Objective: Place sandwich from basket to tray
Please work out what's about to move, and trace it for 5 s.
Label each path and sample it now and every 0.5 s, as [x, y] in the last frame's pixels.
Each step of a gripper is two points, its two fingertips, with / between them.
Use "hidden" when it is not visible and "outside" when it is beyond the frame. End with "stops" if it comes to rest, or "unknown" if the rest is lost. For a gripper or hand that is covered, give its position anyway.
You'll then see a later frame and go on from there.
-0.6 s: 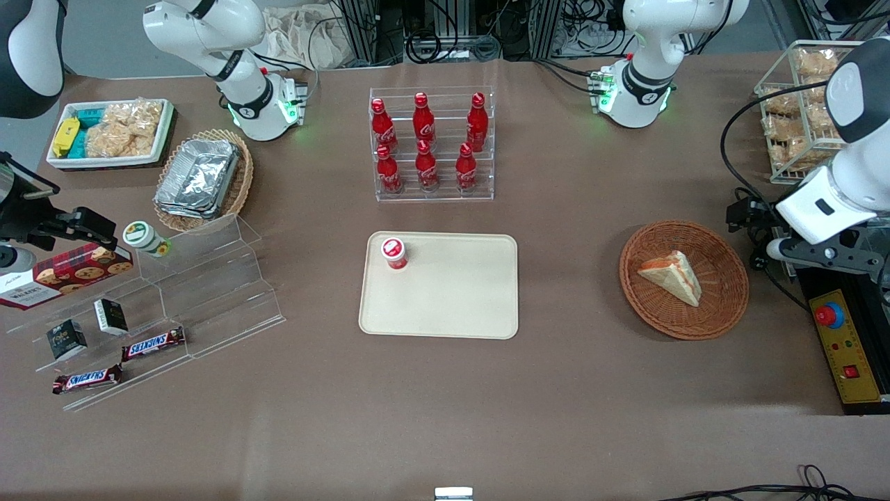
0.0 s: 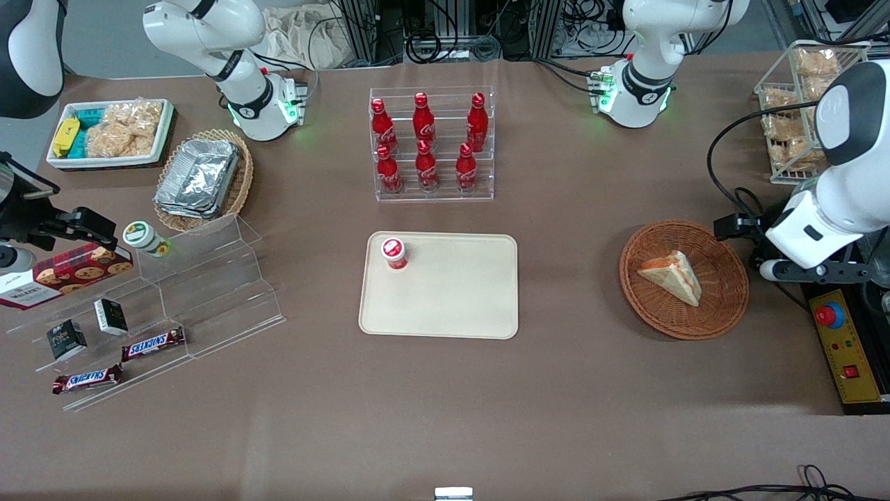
triangular wrapped sandwich: [672, 277] [672, 277] [672, 277] [672, 277] [672, 278] [677, 282] [595, 276] hidden hidden [494, 296] [494, 296]
gripper: [719, 239]/[770, 239] [696, 262]/[735, 242] [676, 272]/[706, 247] [672, 286]/[694, 257] [674, 285]/[684, 272] [688, 281]/[694, 275] [601, 268]/[610, 264] [503, 280]/[511, 279] [489, 291]/[503, 288] [499, 292]/[539, 283] [575, 287]/[619, 271]

